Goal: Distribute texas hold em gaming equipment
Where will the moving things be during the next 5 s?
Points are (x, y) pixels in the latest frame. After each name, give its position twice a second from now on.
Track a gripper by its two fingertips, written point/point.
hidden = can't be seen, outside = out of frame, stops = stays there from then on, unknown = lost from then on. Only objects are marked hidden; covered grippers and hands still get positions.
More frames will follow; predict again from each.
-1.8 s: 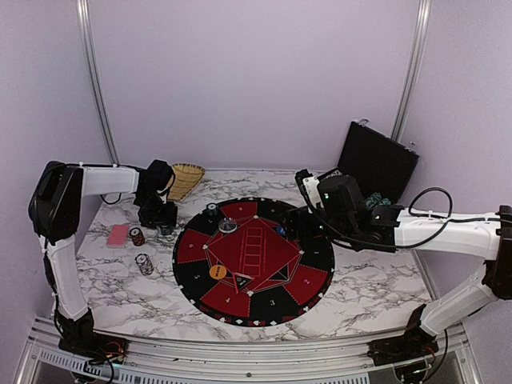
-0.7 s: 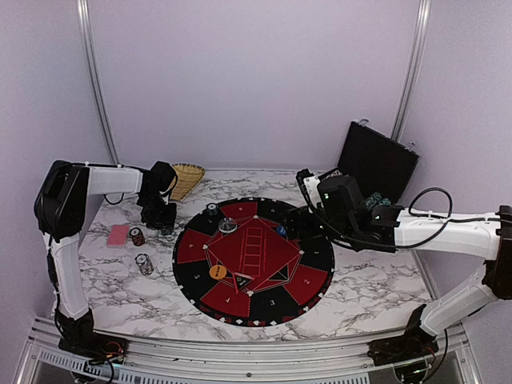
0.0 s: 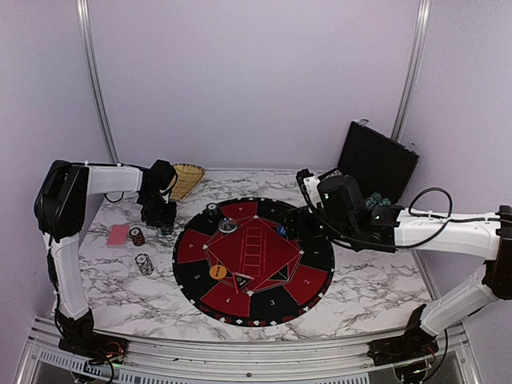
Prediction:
blue-green poker chip stack: (166, 227) (169, 224) (172, 222) hidden hidden hidden hidden (186, 271) stops
left gripper: (160, 228)/(173, 226) (163, 225)/(175, 223) (173, 232)/(185, 230) (181, 253)/(194, 251) (181, 272)/(194, 269) (181, 274)/(194, 271) (181, 271)/(198, 268) (178, 251)/(195, 247) (161, 228)/(177, 225) stops
right gripper: (287, 238)/(284, 223) (286, 238)/(283, 224) (284, 239)/(281, 225) (282, 241)/(277, 226) stops

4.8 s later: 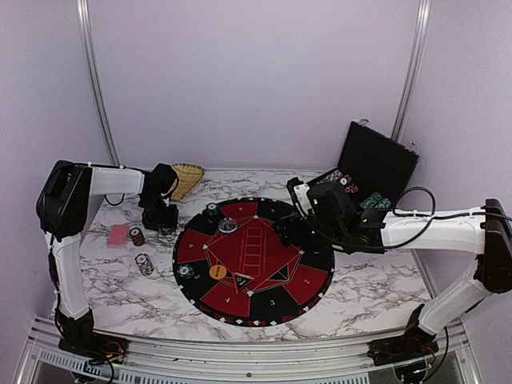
blue-green poker chip stack: (166, 230) (166, 230) (166, 230) hidden hidden hidden hidden (262, 254) hidden hidden hidden
left gripper: (158, 230)/(175, 227) (160, 231)/(174, 229) (161, 231)/(174, 229) (195, 234)/(208, 233) (235, 237)/(248, 237) (255, 254)/(268, 256) (249, 244)/(263, 246) (218, 221)/(232, 221) (175, 217)/(185, 210) (171, 222)/(180, 214) (172, 222)/(181, 214)
right gripper: (282, 244)/(275, 227) (283, 244)/(276, 227) (284, 244)/(277, 227) (295, 243)/(289, 228) (308, 242)/(304, 228) (313, 247)/(310, 232) (308, 250)/(304, 235) (286, 252)/(280, 238) (261, 260)/(256, 245) (259, 262)/(254, 249) (261, 259)/(258, 249)

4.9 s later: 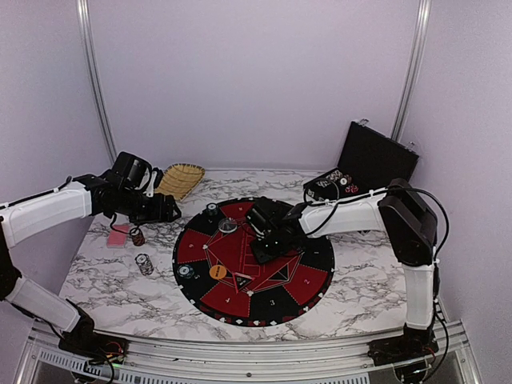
left gripper: (172, 222)/(181, 214) (172, 222)/(181, 215) (172, 222)/(181, 215) (172, 222)/(181, 215) (172, 222)/(181, 215) (172, 222)/(181, 215) (173, 222)/(182, 215) (173, 222)/(182, 215) (174, 222)/(182, 216) (167, 223)/(176, 216) (144, 226)/(153, 219)
right gripper: (259, 261)/(256, 250) (273, 247)/(270, 237) (286, 234)/(283, 224) (300, 220)/(297, 211) (303, 226)/(299, 217) (300, 223)/(297, 214) (290, 213)/(288, 206) (284, 211)/(282, 204) (283, 210)/(280, 202) (282, 206)/(277, 195) (284, 204)/(281, 191)

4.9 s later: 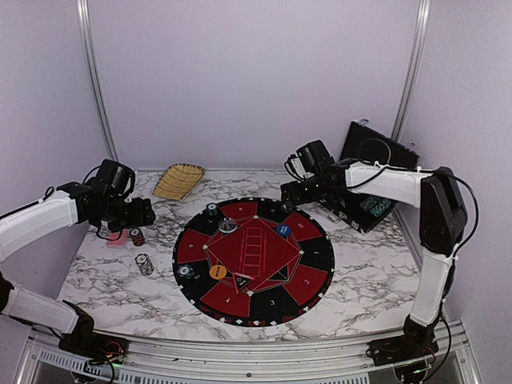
red-black poker chip stack: (136, 234) (136, 234) (136, 234) (136, 234) (136, 234) (136, 234) (136, 234) (136, 232) (136, 231) (140, 226) (163, 217)
left gripper: (146, 225)/(154, 218) (128, 231)/(142, 227) (130, 233)/(146, 230) (130, 233)/(145, 231) (130, 234)/(145, 232) (130, 234)/(144, 232) (130, 234)/(143, 232) (130, 233)/(143, 231) (130, 232)/(143, 229) (135, 227)/(148, 225) (157, 218)/(170, 217)
right gripper: (285, 202)/(282, 189) (276, 219)/(270, 204) (284, 220)/(281, 204) (286, 221)/(283, 205) (288, 222)/(284, 205) stops

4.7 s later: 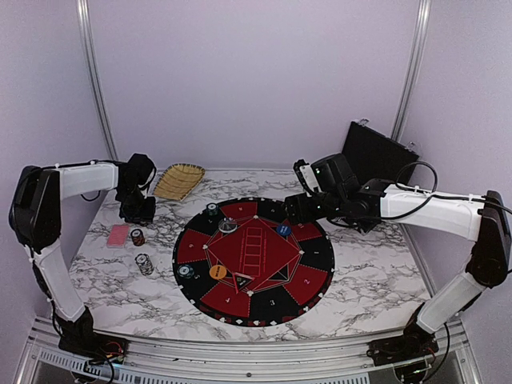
red-black poker chip stack: (144, 222) (180, 213) (199, 218) stops
left gripper: (138, 223)/(151, 222) (173, 213)/(186, 213) (193, 217)/(205, 218) (193, 217)/(206, 218) (191, 216)/(209, 218) (186, 212)/(203, 213) (162, 215)/(179, 215) (134, 230)/(151, 228) (130, 238)/(147, 235) stops
right gripper: (289, 222)/(285, 206) (293, 223)/(288, 206) (302, 224)/(298, 208) (303, 224)/(299, 208) (304, 225)/(300, 209) (305, 227)/(301, 211) (305, 230)/(301, 214) (302, 231)/(298, 215) stops

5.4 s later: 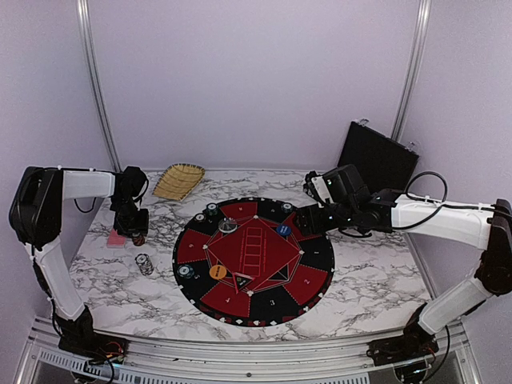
red-black poker chip stack: (138, 237) (138, 237) (138, 237) (137, 236) (137, 235) (138, 232) (148, 234) (171, 237) (187, 246) (191, 254) (194, 260)
left gripper: (130, 237)/(146, 234) (130, 237)/(145, 234) (131, 237)/(145, 235) (131, 237)/(144, 235) (131, 236)/(144, 234) (133, 233)/(145, 231) (143, 235)/(156, 233) (166, 238)/(179, 236) (181, 245)/(195, 246) (185, 254)/(198, 256) (188, 259)/(201, 262)

